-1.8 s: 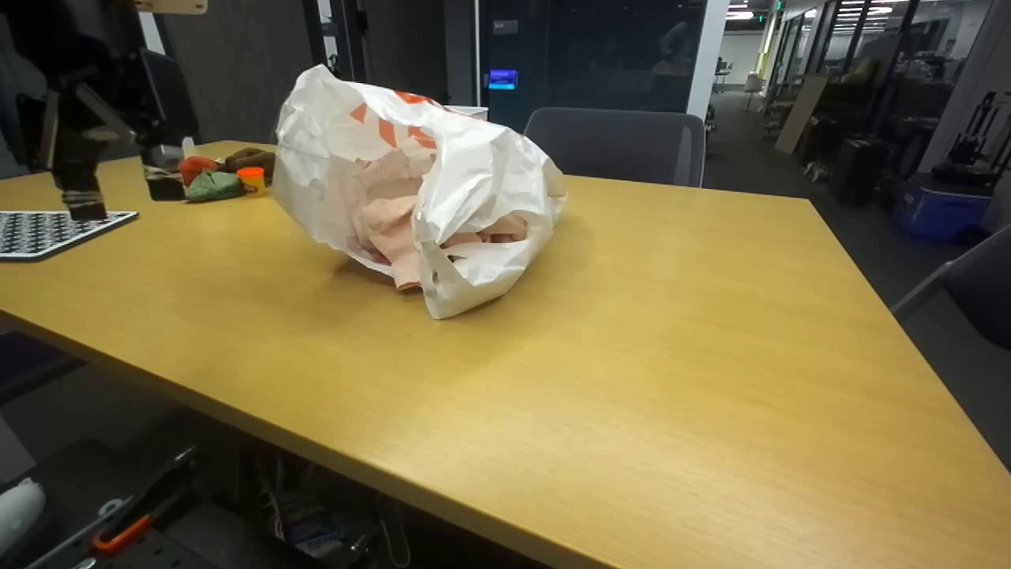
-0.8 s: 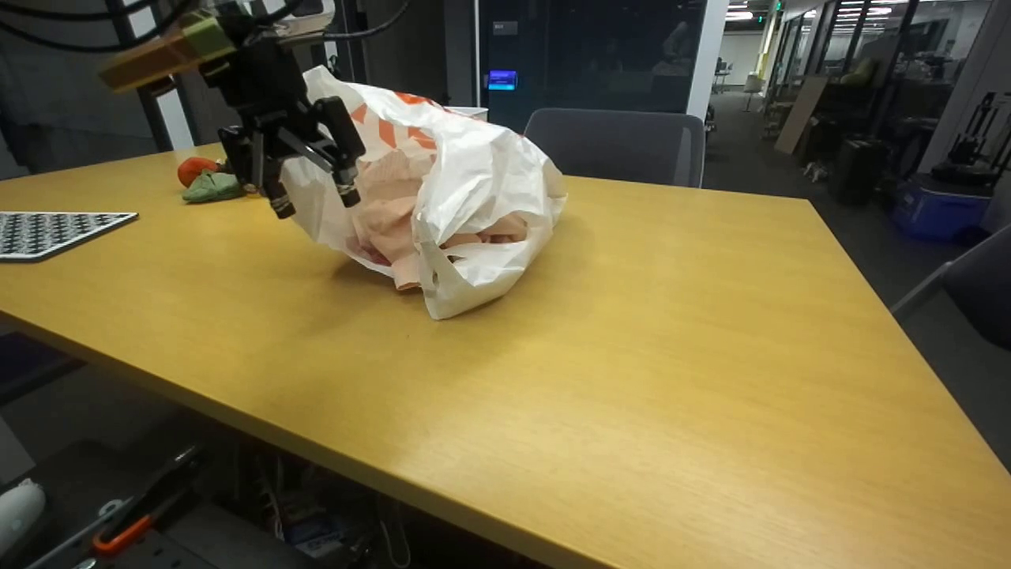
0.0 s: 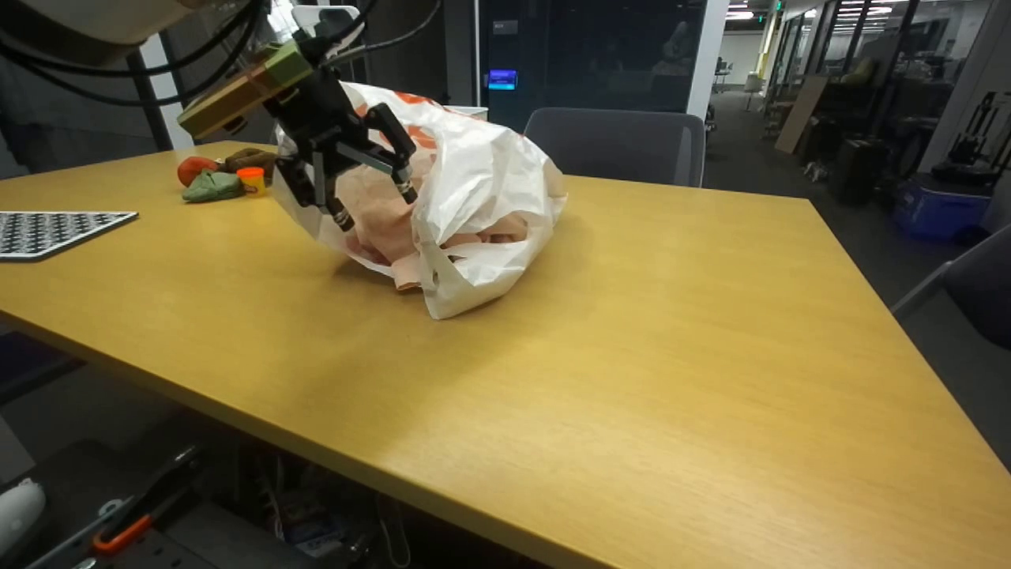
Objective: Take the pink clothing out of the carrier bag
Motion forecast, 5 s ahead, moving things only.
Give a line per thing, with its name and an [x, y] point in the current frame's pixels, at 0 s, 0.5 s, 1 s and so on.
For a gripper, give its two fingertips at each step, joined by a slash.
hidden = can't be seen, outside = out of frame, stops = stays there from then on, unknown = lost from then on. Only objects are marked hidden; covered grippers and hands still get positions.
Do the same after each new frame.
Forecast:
white plastic carrier bag: [420, 190] [420, 191] [423, 197] [428, 205] [433, 207] [434, 206] [432, 196] [430, 191] stops
pale peach garment: [423, 221] [423, 221] [425, 223] [429, 226] [434, 228] [436, 228] [425, 214] [381, 207] [325, 202] [343, 209] [419, 234]
gripper: [411, 201]/[352, 227] [421, 189]/[365, 212] [461, 194]/[408, 216] [483, 221]/[433, 243] [471, 238]/[444, 247] [459, 240]/[455, 241] [441, 203]/[437, 205] [332, 165]/[327, 166] [279, 106]/[274, 110] [289, 89]/[286, 95] [421, 107]/[418, 114]

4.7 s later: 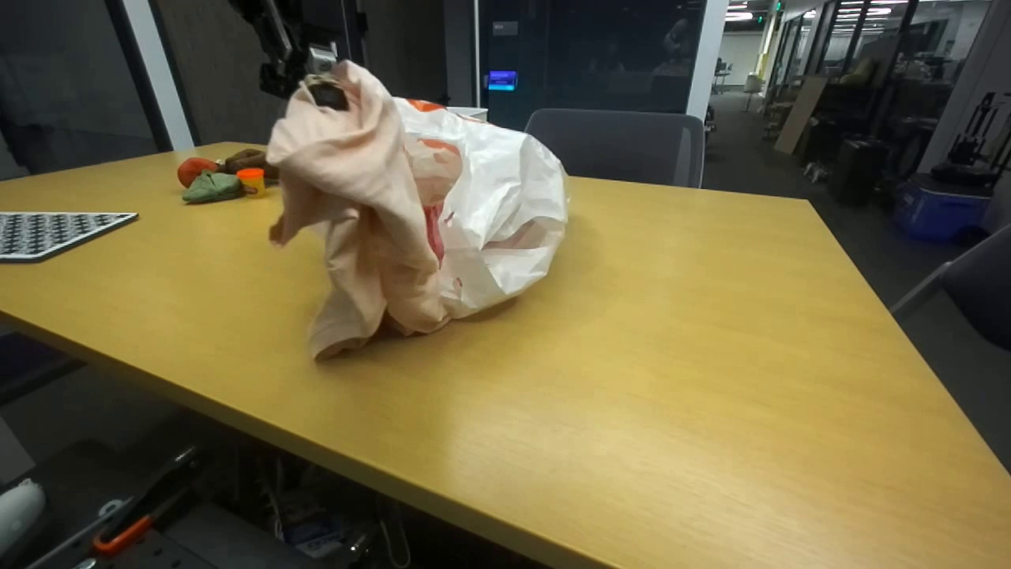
pale peach garment: [362, 213] [448, 244] [508, 286] [556, 326] [582, 361] [600, 384] stops
gripper: [333, 102]/[331, 109] [470, 108]/[467, 115] [582, 178]/[579, 184] [640, 202]/[630, 222] [542, 158]/[519, 200] [419, 143]/[391, 172] [405, 187]/[361, 193] [422, 235]/[370, 231] [441, 246]/[390, 244] [451, 253]/[405, 254] [439, 260]/[423, 261]

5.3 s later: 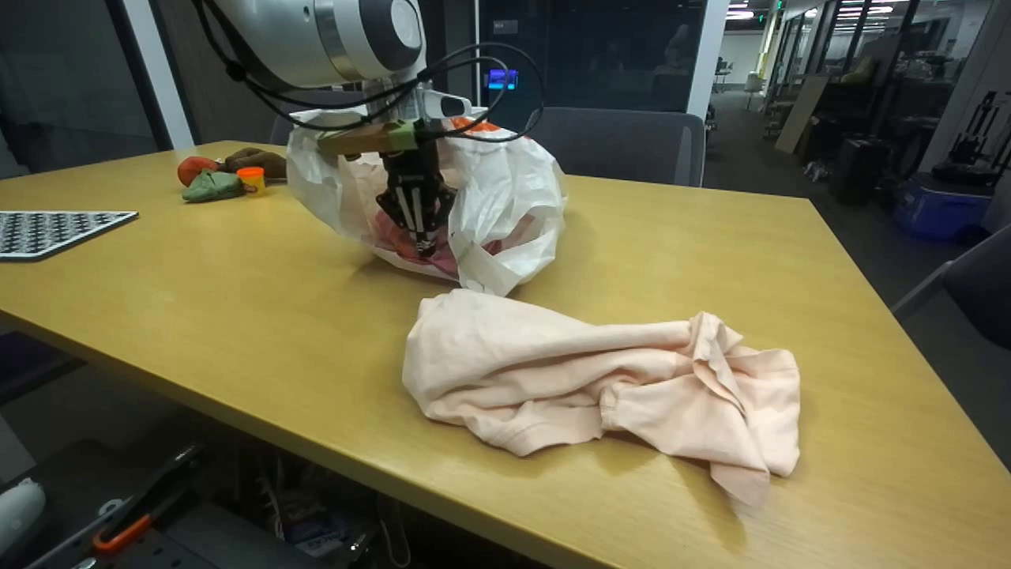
white plastic carrier bag: [428, 196] [428, 194] [414, 193] [356, 206] [335, 217] [364, 240] [371, 231] [375, 219] stops
pink shirt with orange print: [434, 242] [428, 230] [395, 217] [354, 211] [408, 199] [497, 164] [654, 233] [732, 339] [728, 378] stops
gripper: [430, 257]/[429, 257] [424, 219]/[423, 219] [373, 174]/[371, 174] [306, 142]/[305, 143] [401, 107]/[400, 109] [518, 50]/[517, 53] [666, 81]/[666, 84] [688, 53]/[690, 114] outside/[522, 61] outside outside

